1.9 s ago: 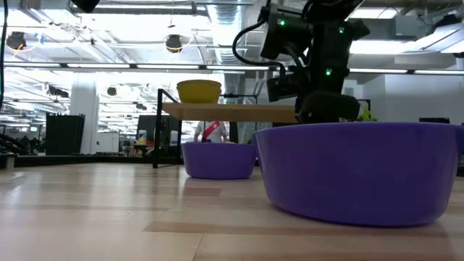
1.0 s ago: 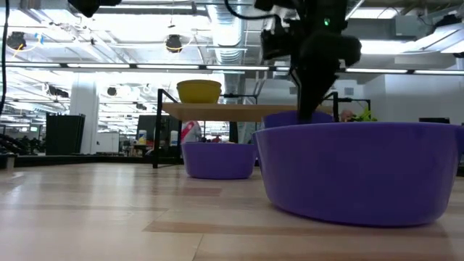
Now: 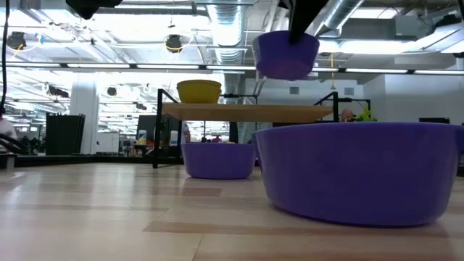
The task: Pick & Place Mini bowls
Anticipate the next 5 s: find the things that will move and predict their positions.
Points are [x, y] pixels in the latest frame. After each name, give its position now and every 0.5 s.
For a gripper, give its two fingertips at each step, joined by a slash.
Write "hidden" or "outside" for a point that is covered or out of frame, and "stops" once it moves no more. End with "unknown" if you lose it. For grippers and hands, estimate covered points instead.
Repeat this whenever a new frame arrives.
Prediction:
purple plastic bowl: [286, 56] [287, 72] [288, 88] [286, 94] [281, 101] stops
robot's left gripper: [123, 1]/outside [127, 2]/outside [134, 5]/outside [140, 10]/outside [140, 10]/outside [139, 9]/outside [139, 9]/outside [138, 9]/outside [134, 7]/outside [145, 26]/[134, 6] [188, 94]/[184, 85]
robot's right gripper: [292, 44]/[292, 44] [288, 65]/[288, 65] [291, 82]/[291, 82] [284, 89]/[284, 89] [281, 97]/[281, 97] [283, 97]/[282, 97] [277, 84]/[278, 84] [285, 51]/[286, 54] outside outside outside

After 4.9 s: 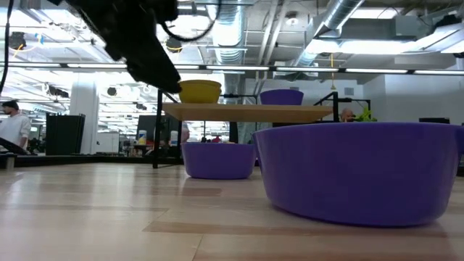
purple plastic bowl: [219, 160] [217, 160] [215, 160] [213, 156] [207, 137] [201, 118] [197, 104] [195, 99] [196, 95] [198, 91] [200, 89]
robot's left gripper: [180, 89]/[177, 78] [197, 126]/[190, 129] [195, 155]/[189, 161] [198, 145]/[193, 148] [193, 146]/[193, 146] [188, 125]/[188, 125] [192, 65]/[192, 65] [187, 74]/[187, 74] [188, 73]/[188, 73] [200, 59]/[200, 59] [203, 56]/[203, 55]
robot's right gripper: outside [348, 23]/[344, 30] [340, 44]/[336, 50] [337, 40]/[334, 47] [324, 27]/[321, 36] [309, 37]/[310, 45] [257, 51]/[261, 60] [225, 82]/[232, 91] [225, 90]/[232, 98] [230, 95]/[232, 97] [231, 96]/[231, 97]

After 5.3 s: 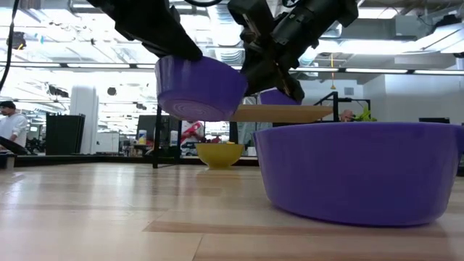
purple plastic bowl: [201, 88] [220, 78] [233, 43] [258, 55] [282, 67] [282, 77] [282, 87] [282, 97] stops
robot's left gripper: [201, 56]/[200, 55] [200, 57]/[194, 47] outside outside [174, 2]/outside [175, 1]/outside [175, 1]/outside [176, 4]/outside [184, 33]/[185, 30] [196, 112]/[198, 120] [200, 138]/[201, 147]
robot's right gripper: [232, 96]/[232, 96] [240, 87]/[240, 87] [249, 58]/[249, 58] [277, 40]/[277, 40] [299, 68]/[299, 68] [298, 86]/[298, 86] [297, 85]/[300, 87] [289, 47]/[293, 51] outside outside outside

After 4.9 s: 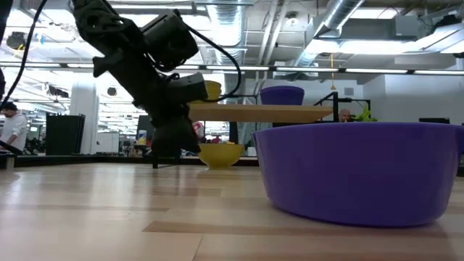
robot's left gripper: [197, 139]/[199, 149] [210, 140]/[208, 150] [212, 133]/[209, 144] [218, 127]/[213, 139] [204, 40]/[203, 46] outside outside outside stops
robot's right gripper: outside outside outside outside [303, 2]/[302, 9] [230, 65]/[237, 69] [208, 110]/[214, 113] [208, 123]/[213, 125] [199, 124]/[204, 126] [198, 126]/[204, 128] [199, 132]/[204, 134]

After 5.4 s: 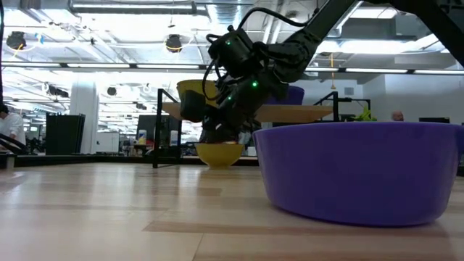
yellow bowl with patterned interior: [220, 156] [215, 154] [217, 154] [220, 154] [220, 155] [220, 156] [219, 155] [218, 154] [224, 151] [229, 151] [223, 150]
robot's right gripper: [201, 139]/[206, 141] [199, 145]/[204, 146] [199, 152]/[205, 153] [196, 153]/[203, 153] [192, 153]/[205, 149] [190, 137]/[202, 130] [204, 147]/[214, 140] [212, 153]/[219, 146] [221, 155]/[223, 153] [222, 154]/[222, 154] [218, 154]/[218, 154]

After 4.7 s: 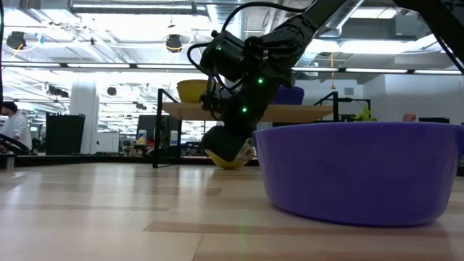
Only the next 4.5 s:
yellow bowl with patterned interior: [229, 151] [218, 149] [207, 148] [196, 147] [190, 146] [178, 151] [175, 154] stops
robot's left gripper: outside outside outside outside outside outside outside [122, 3]/outside [153, 80]/[144, 73] [174, 117]/[171, 111]
robot's right gripper: [221, 154]/[221, 154] [215, 154]/[215, 154] [193, 145]/[193, 145] [185, 142]/[185, 142] [183, 143]/[183, 143] [174, 134]/[178, 135] [164, 124]/[171, 126] [156, 70]/[163, 76] [246, 58]/[243, 62] [265, 25]/[262, 31]

